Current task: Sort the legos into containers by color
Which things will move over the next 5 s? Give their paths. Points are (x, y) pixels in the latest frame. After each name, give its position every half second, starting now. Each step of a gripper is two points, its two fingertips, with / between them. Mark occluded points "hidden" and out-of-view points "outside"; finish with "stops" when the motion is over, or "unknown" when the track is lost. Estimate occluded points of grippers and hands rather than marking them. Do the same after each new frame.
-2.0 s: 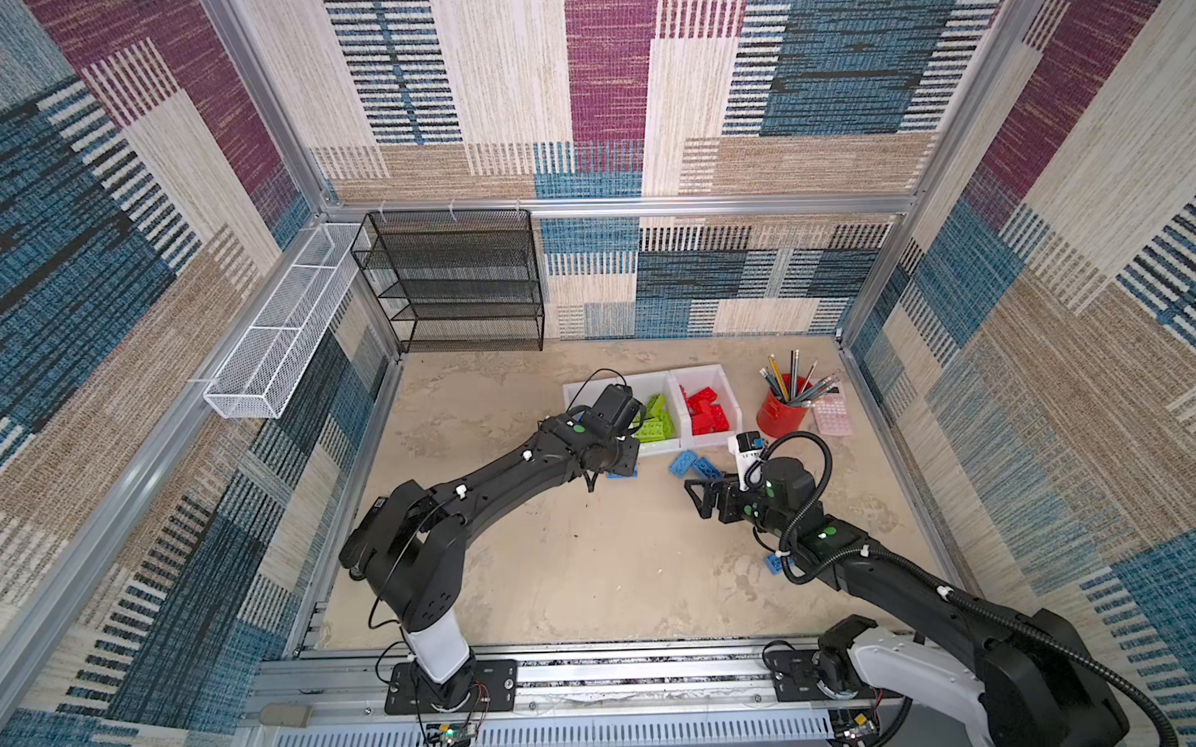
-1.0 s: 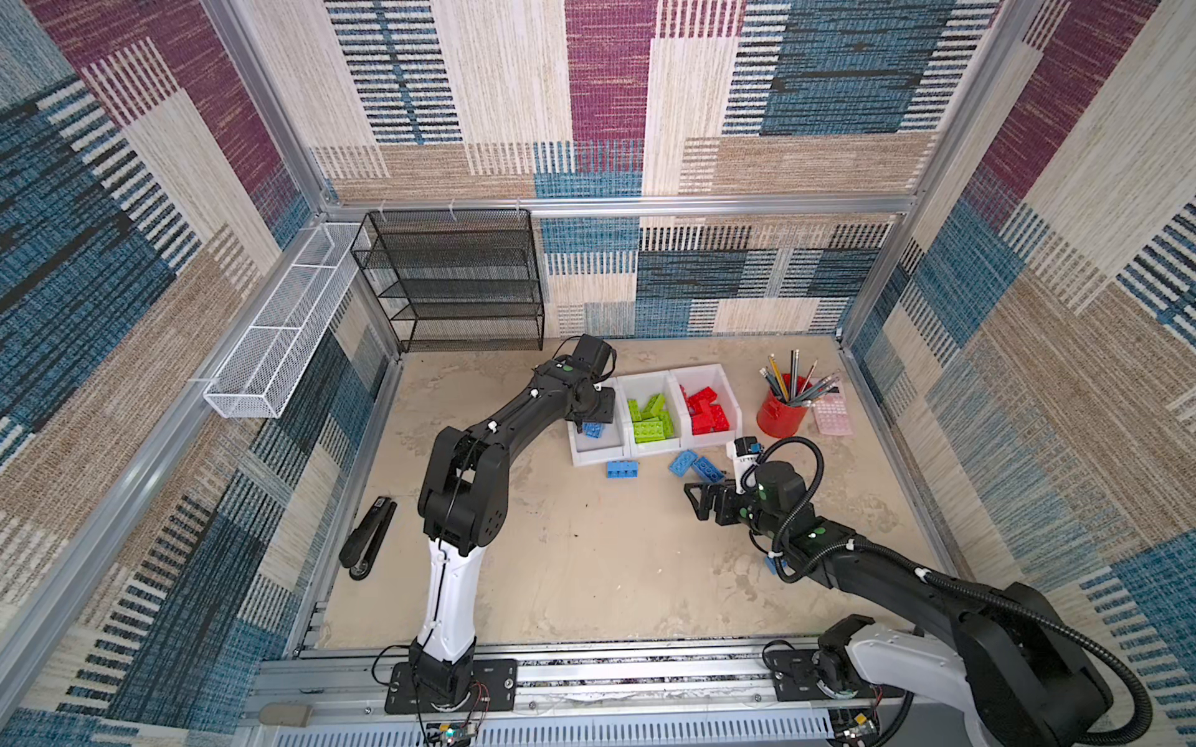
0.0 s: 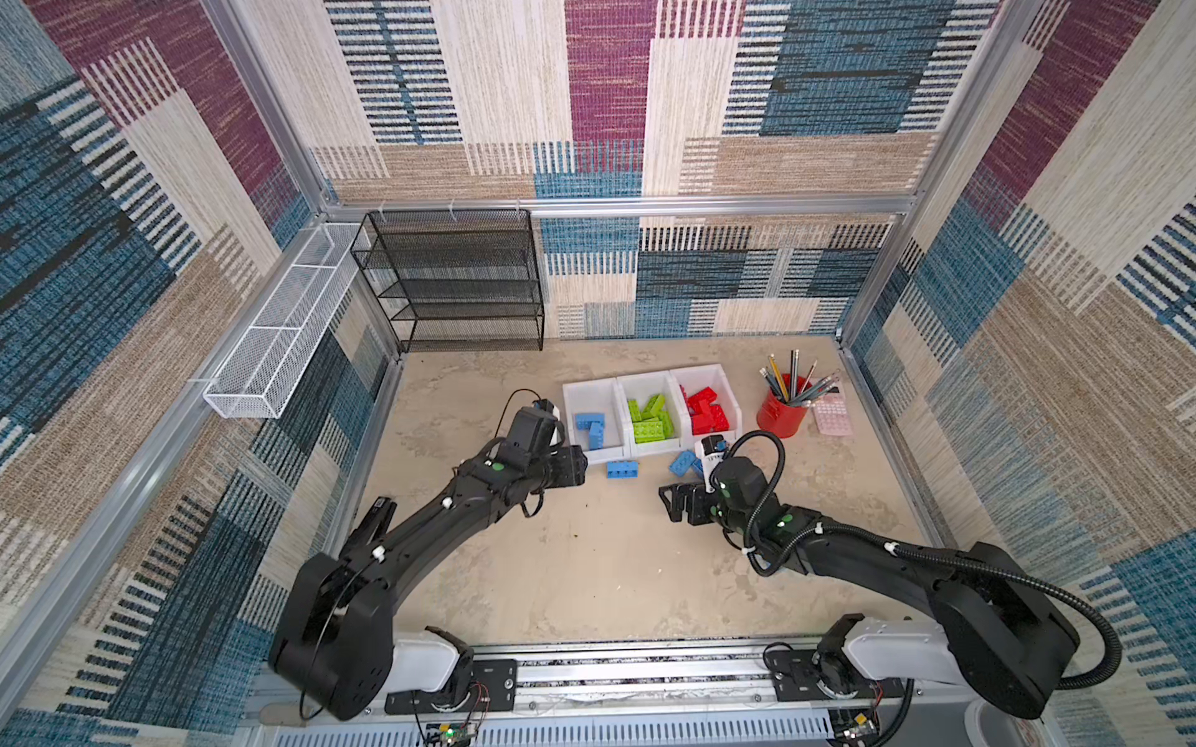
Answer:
blue lego brick: (620, 469) (620, 469) hidden hidden hidden hidden hidden hidden hidden (604, 426) (604, 426)
left gripper: (587, 454)/(583, 480) (568, 490)/(564, 517) (564, 500)/(560, 528) (564, 499)/(559, 527) (564, 499)/(559, 527) (564, 499)/(559, 527) (563, 499)/(559, 527) (563, 499)/(559, 527) (568, 499)/(563, 527) (595, 498)/(588, 526) (645, 489)/(637, 517)
right gripper: (658, 489)/(673, 521) (634, 477)/(642, 508) (618, 467)/(620, 495) (604, 462)/(603, 486) (602, 458)/(601, 481) (602, 453)/(602, 477) (593, 424)/(596, 447) (584, 395)/(591, 418) (585, 393)/(592, 418) (607, 395)/(618, 422) (658, 412)/(677, 443)

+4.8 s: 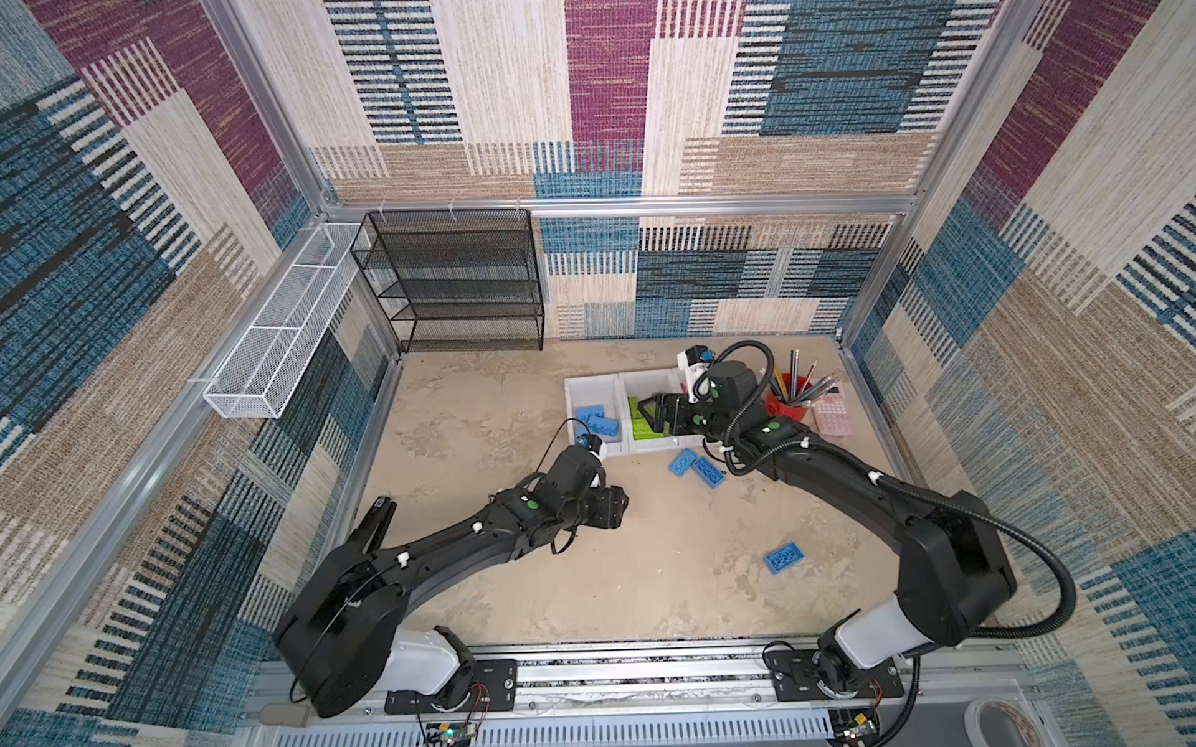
blue lego brick: (682, 461) (682, 461) (682, 461) (682, 461) (682, 461) (665, 465) (637, 470) (604, 446) (600, 410) hidden hidden
left gripper: (626, 495)/(619, 523) (673, 480)/(663, 508) (681, 472)/(670, 497) (690, 464)/(677, 486) (693, 462)/(680, 482) (674, 467)/(662, 487) (643, 474)/(632, 495) (609, 452)/(601, 475) (604, 408)/(598, 431) (607, 389)/(602, 415) (607, 402)/(602, 430)
right gripper: (637, 402)/(654, 431) (690, 428)/(710, 459) (700, 431)/(719, 464) (711, 434)/(727, 469) (716, 435)/(731, 471) (715, 436)/(730, 472) (713, 438)/(729, 475) (711, 440)/(729, 478) (710, 441)/(729, 479) stops

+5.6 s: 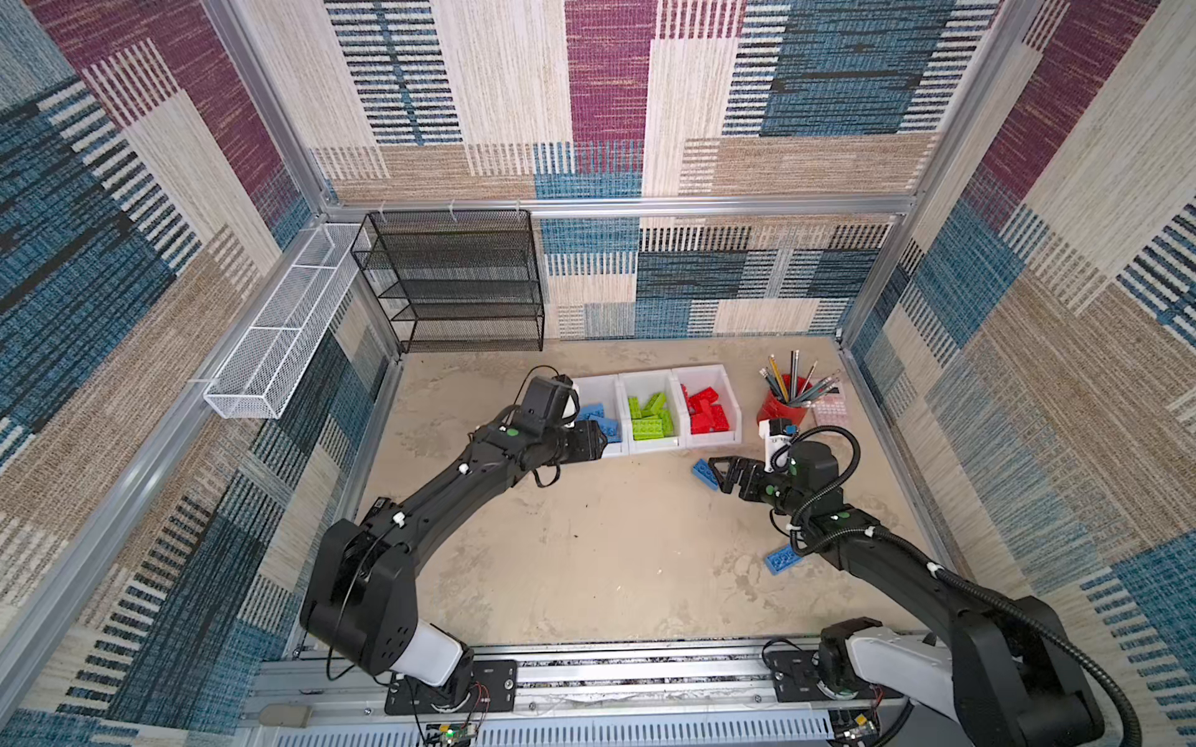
blue lego brick: (708, 472) (708, 472) (703, 472) (697, 471) (695, 468) (684, 451) (656, 419) (617, 405) (593, 413) stops
left gripper: (605, 428)/(600, 456) (595, 480)/(589, 508) (593, 485)/(587, 513) (591, 486)/(585, 514) (588, 489)/(583, 517) (583, 499)/(576, 527) (574, 508)/(567, 536) (570, 508)/(564, 538) (570, 508)/(564, 538) (585, 509)/(577, 539) (630, 521)/(619, 551)
right gripper: (708, 459)/(723, 491) (703, 465)/(714, 493) (687, 468)/(702, 493) (682, 473)/(691, 497) (685, 473)/(691, 499) (678, 458)/(686, 484) (651, 425)/(663, 452) (613, 408)/(624, 432) (591, 398)/(602, 424) (592, 399)/(603, 425) (635, 401)/(651, 431)

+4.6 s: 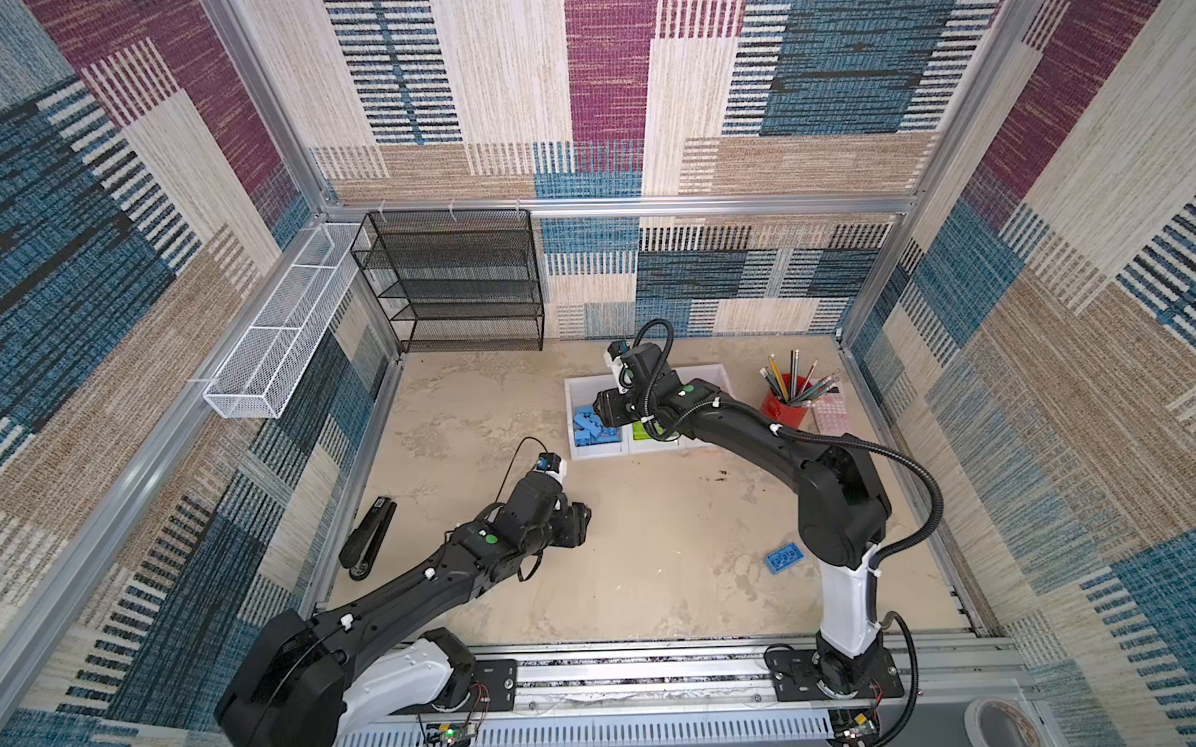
left gripper: (591, 510)/(581, 540) (645, 525)/(634, 555) (702, 541)/(688, 571) (758, 558)/(743, 586) (790, 565)/(772, 592) (795, 562)/(776, 586) (799, 559)/(780, 580) (770, 545)/(751, 568) (699, 511)/(682, 533) (642, 459)/(632, 480) (619, 412)/(611, 430)
right gripper: (594, 400)/(605, 426) (650, 402)/(667, 433) (671, 395)/(691, 430) (691, 389)/(714, 427) (701, 387)/(725, 427) (702, 389)/(725, 429) (703, 390)/(725, 431) (706, 396)/(727, 435) (705, 418)/(724, 452) (699, 442)/(718, 473) (692, 453)/(713, 482)

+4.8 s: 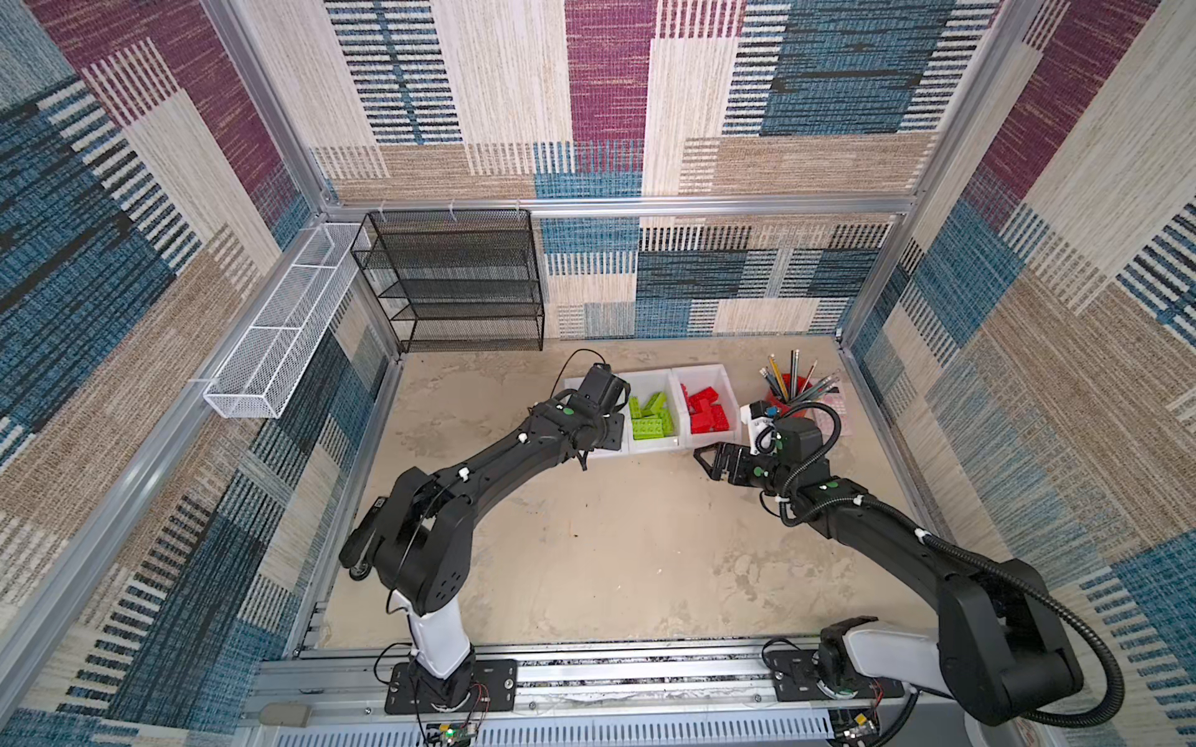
left gripper: (622, 422)/(615, 441) (613, 396)/(605, 415) (610, 389)/(604, 410) (608, 382)/(602, 406) (584, 384)/(581, 411) (556, 387)/(556, 418) (527, 390)/(531, 426) (502, 428)/(507, 456) (491, 444)/(497, 471) stops
right gripper: (693, 450)/(714, 480) (690, 458)/(712, 486) (717, 420)/(735, 456) (744, 383)/(758, 426) (718, 375)/(733, 417) (679, 375)/(696, 413) (639, 375)/(660, 409) (713, 411)/(716, 446) (769, 438)/(759, 472) stops

